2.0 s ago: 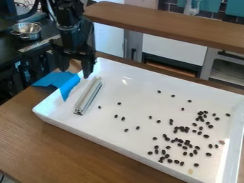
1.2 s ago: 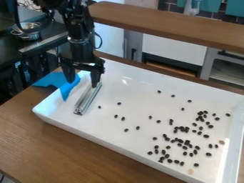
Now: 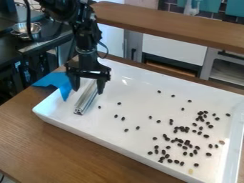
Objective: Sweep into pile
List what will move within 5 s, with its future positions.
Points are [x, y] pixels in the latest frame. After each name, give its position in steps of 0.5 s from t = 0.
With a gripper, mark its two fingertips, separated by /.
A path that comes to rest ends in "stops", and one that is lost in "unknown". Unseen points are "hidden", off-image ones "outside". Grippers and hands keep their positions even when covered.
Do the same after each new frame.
silver aluminium bar: [88, 96] [88, 96] [97, 103] [111, 113] [132, 124] [157, 134] [172, 141] [172, 137] [152, 114] [133, 92] [135, 93]
dark coffee beans: [180, 134] [180, 134] [180, 134] [181, 134] [183, 135] [186, 136] [191, 139] [193, 140] stops
black robot gripper: [76, 91]/[100, 94] [80, 96]/[94, 99] [90, 104]/[102, 108] [103, 114]/[116, 118] [124, 125]/[137, 131] [147, 138]/[162, 143] [163, 145]/[178, 150] [164, 138]/[179, 143] [144, 113]/[158, 117] [126, 91]/[138, 95] [128, 93]/[139, 97]

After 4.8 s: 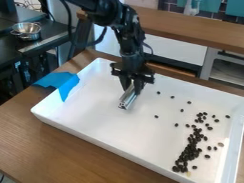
silver aluminium bar: [133, 91] [138, 96] [149, 100] [161, 105] [179, 113] [201, 127] [206, 133] [186, 127] [166, 121] [161, 127] [170, 138]
dark coffee beans: [193, 140] [193, 140] [193, 140] [193, 140] [194, 141] [203, 145] [210, 147] stops
black robot gripper: [126, 91]/[137, 95] [131, 97]/[143, 101] [142, 101]/[154, 106] [154, 106]/[166, 111] [171, 115]/[185, 120] [192, 129]/[207, 134] [196, 135]/[212, 140] [177, 129]/[192, 134] [158, 123]/[172, 127] [153, 127]/[167, 132] [161, 139]/[177, 145]

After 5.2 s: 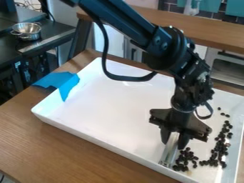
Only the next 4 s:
silver aluminium bar: [173, 142] [177, 145] [189, 151] [200, 156] [205, 157] [198, 146] [157, 92] [131, 78] [120, 92]
dark coffee beans: [210, 147] [211, 147] [214, 149] [217, 151] stops
black robot gripper: [165, 144]/[181, 149] [168, 147]/[185, 153] [180, 152]/[198, 159] [191, 157]/[209, 163] [196, 156]/[214, 163] [189, 144]/[207, 151] [152, 93]/[164, 96] [124, 80]/[136, 82] [113, 91]/[125, 96]

